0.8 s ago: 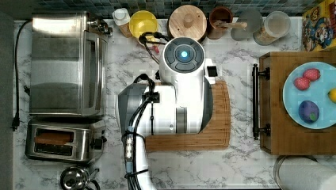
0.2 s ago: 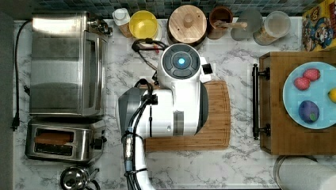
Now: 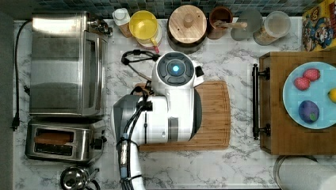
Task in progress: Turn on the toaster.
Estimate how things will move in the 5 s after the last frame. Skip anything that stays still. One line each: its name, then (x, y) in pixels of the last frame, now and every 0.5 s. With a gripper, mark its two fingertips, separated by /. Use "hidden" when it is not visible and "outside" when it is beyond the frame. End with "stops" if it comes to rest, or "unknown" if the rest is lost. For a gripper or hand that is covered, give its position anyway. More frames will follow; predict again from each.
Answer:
gripper: (167, 97)/(162, 95) (143, 109)/(138, 108) (119, 127)/(114, 127) (111, 138)/(106, 138) (106, 144)/(101, 144) (98, 145)/(93, 145) (91, 150)/(86, 150) (93, 147)/(88, 147) (96, 146)/(91, 146) (101, 145)/(96, 144) (102, 143)/(98, 143)

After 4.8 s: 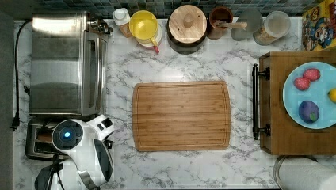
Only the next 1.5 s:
gripper: (101, 145)/(96, 144) (105, 141)/(100, 141) stops

